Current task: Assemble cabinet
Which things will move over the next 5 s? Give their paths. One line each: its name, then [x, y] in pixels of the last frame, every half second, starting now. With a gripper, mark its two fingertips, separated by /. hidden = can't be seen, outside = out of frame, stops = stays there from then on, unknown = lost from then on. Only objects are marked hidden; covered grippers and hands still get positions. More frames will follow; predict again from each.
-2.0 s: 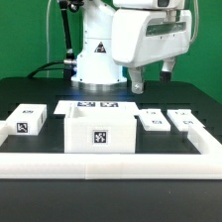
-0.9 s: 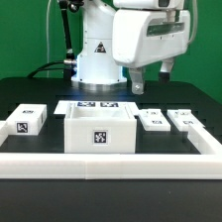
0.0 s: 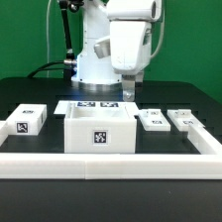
white cabinet body: [100, 129] [100, 129] [100, 129] [100, 129] [100, 129] [100, 129] [101, 128] [98, 126] [97, 125] [103, 128] [119, 133]
gripper: [130, 100]/[137, 92] [130, 102]/[126, 94] [126, 103]/[120, 95] [116, 103]/[112, 94] [112, 109]/[110, 99] [112, 120]/[110, 108] [113, 122]/[111, 112] [112, 119]/[111, 115] [112, 117]/[112, 116] [115, 119]/[115, 119] [137, 127]/[136, 126]

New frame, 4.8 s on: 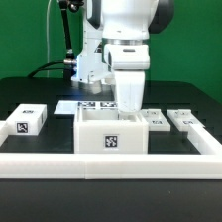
white cabinet body: [111, 131] [131, 135] [151, 137] [169, 138] [172, 139] stops
gripper: [124, 124]/[124, 123] [139, 127]/[139, 127] [147, 128]/[146, 128] [174, 132]/[173, 131] [178, 132]/[177, 131] [183, 138]/[172, 126] [183, 136]/[171, 123] [184, 103]/[174, 95] [179, 100]/[171, 92] [186, 107]/[179, 99] [192, 122]/[184, 112]

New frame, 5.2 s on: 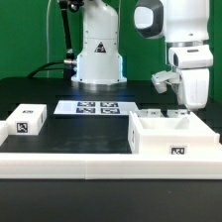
white cabinet door: [185, 120] [186, 121] [186, 121] [184, 111] [177, 104] [172, 105] [170, 105] [171, 107] [172, 108] stops
gripper: [192, 123]/[184, 113] [189, 120]/[185, 116] [187, 119]/[186, 118] [187, 110]/[186, 110] [174, 101]/[173, 100] [173, 102]/[172, 101] [171, 103]/[171, 102] [171, 103]/[170, 102] [172, 105]/[172, 104] stops

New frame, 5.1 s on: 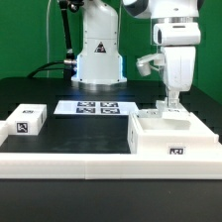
white cabinet door: [172, 109] [174, 111] [175, 113] [177, 114] [177, 115] [180, 118] [184, 122] [185, 123] stops
gripper: [173, 107]/[172, 106] [174, 107]/[173, 107] [174, 109]/[173, 108] [176, 111]/[175, 110] [176, 111]/[175, 110] [179, 114]/[178, 113] [183, 120]/[182, 119] [185, 122]/[184, 121] [185, 123]/[184, 122] [187, 127]/[181, 118] [189, 131]/[179, 115]

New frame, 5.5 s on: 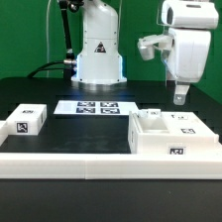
white cabinet door: [154, 120] [154, 120] [154, 120] [154, 120] [154, 120] [154, 120] [154, 120] [154, 120] [153, 118] [149, 109] [144, 105]
gripper: [182, 107]/[173, 95] [167, 98]/[163, 87] [166, 98]/[162, 87] [165, 103]/[159, 91] [160, 114]/[155, 101] [158, 121]/[154, 107] [156, 121]/[154, 111] [155, 116]/[155, 115] [155, 115]/[155, 114] [152, 101]/[152, 99] [146, 100]/[146, 99]

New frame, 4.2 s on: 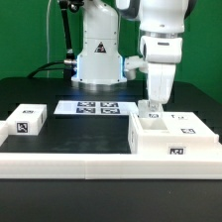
white cabinet door: [152, 112] [147, 107] [143, 104] [143, 103] [144, 103] [144, 102] [144, 104] [145, 105] [145, 106] [145, 107] [146, 108]
gripper: [153, 107]/[153, 106] [150, 100]/[150, 98] [145, 99]/[145, 98] [145, 99]/[145, 98] [146, 97]/[146, 96] [146, 98]/[146, 97] [143, 97]/[143, 96] [145, 99]/[145, 97] [146, 101]/[146, 99] [147, 102]/[146, 101] [147, 103]/[147, 102]

